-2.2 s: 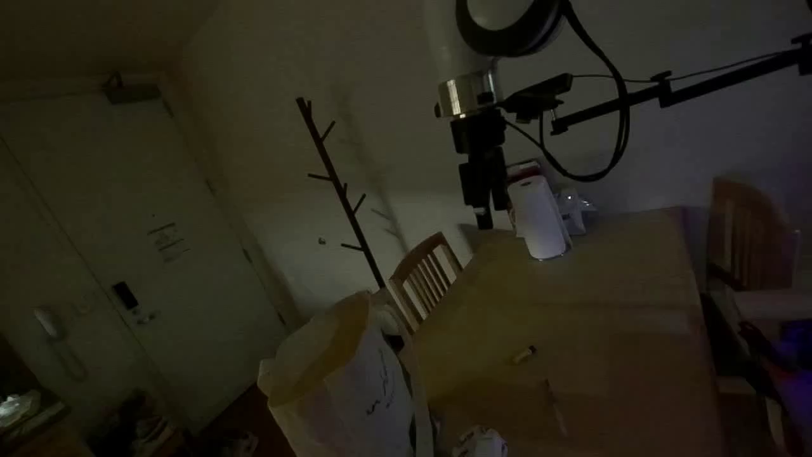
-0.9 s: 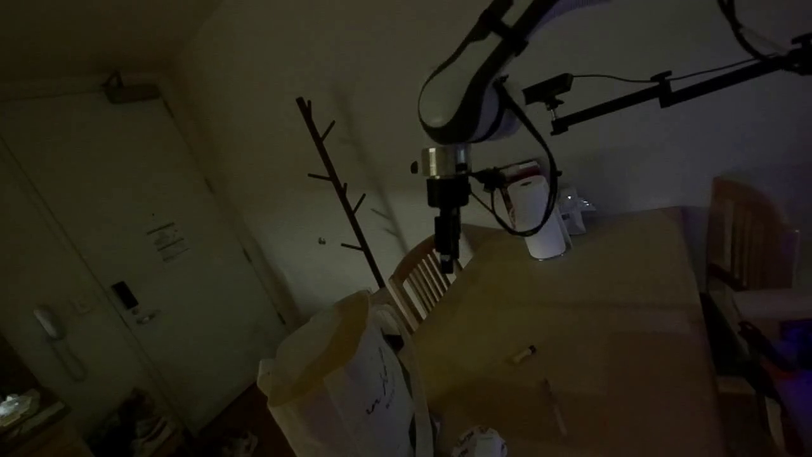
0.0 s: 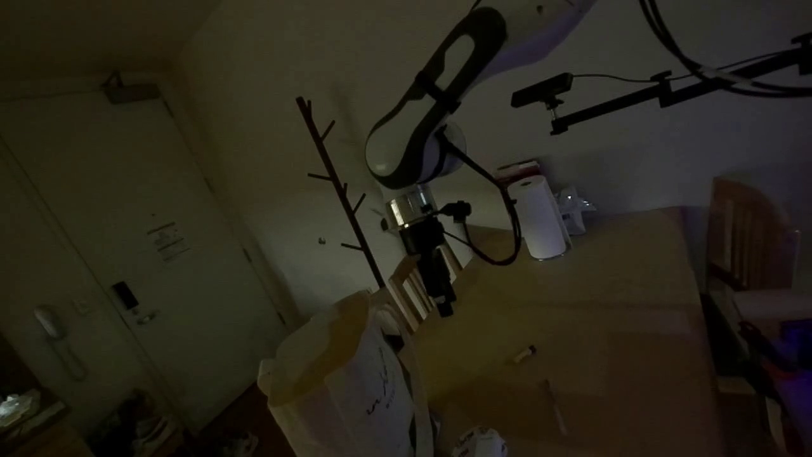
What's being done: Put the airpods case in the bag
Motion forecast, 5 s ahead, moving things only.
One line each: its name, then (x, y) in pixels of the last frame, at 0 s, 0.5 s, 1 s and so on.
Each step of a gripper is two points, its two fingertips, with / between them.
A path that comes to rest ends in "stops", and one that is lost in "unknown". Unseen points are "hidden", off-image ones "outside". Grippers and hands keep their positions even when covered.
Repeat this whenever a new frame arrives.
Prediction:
gripper: (452, 301)/(448, 315) (461, 315)/(452, 334) (473, 370)/(463, 396) (474, 368)/(461, 399) (469, 391)/(456, 425) (472, 397)/(463, 433) (487, 416)/outside (491, 417)/outside (478, 417)/outside (497, 435)/outside (517, 442)/outside

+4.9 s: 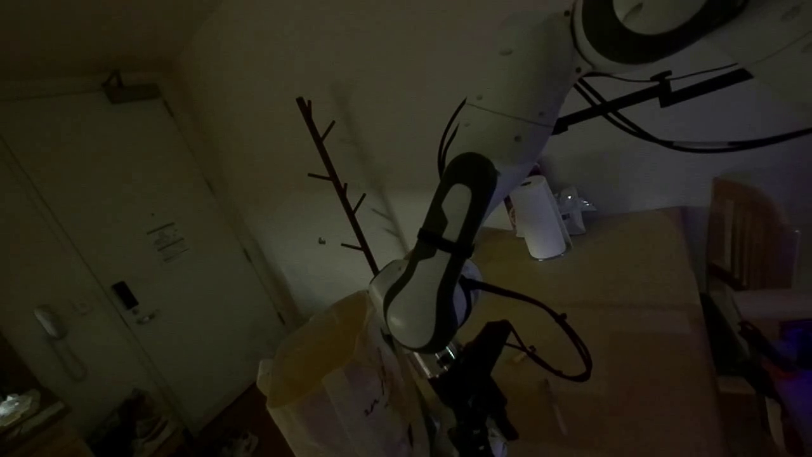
white airpods case: (488, 446) (488, 446) (488, 446) (488, 446) (488, 446) (488, 442) (481, 404) (450, 346) (431, 323) (403, 309) (362, 293)
gripper: (513, 438)/outside (523, 448)/outside (523, 436)/outside (502, 429)/outside (485, 428)/outside (483, 435)/outside (480, 393)/(474, 419) (445, 328)/(443, 353) (434, 316)/(431, 342) (398, 281)/(399, 306) (354, 265)/(360, 288)

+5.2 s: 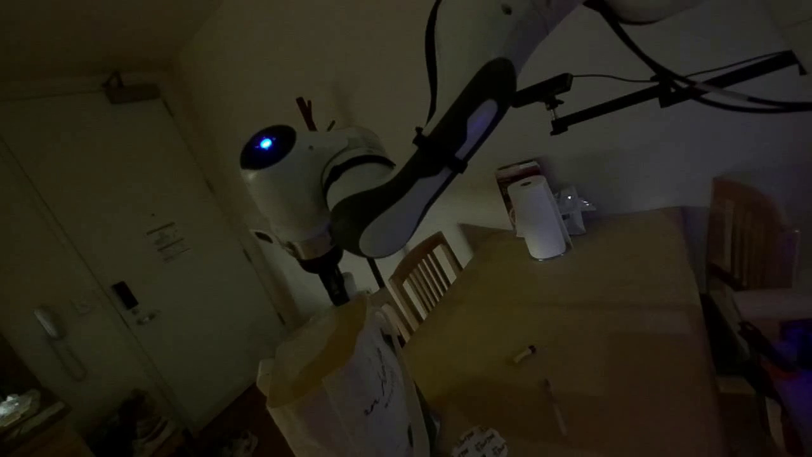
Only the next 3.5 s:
gripper: (335, 276)/(343, 299) (320, 320)/(330, 338) (351, 351)/(362, 365) (368, 374)/(379, 388) (357, 395)/(369, 409) (346, 385)/(365, 408) (339, 358)/(355, 382) (327, 317)/(338, 343)

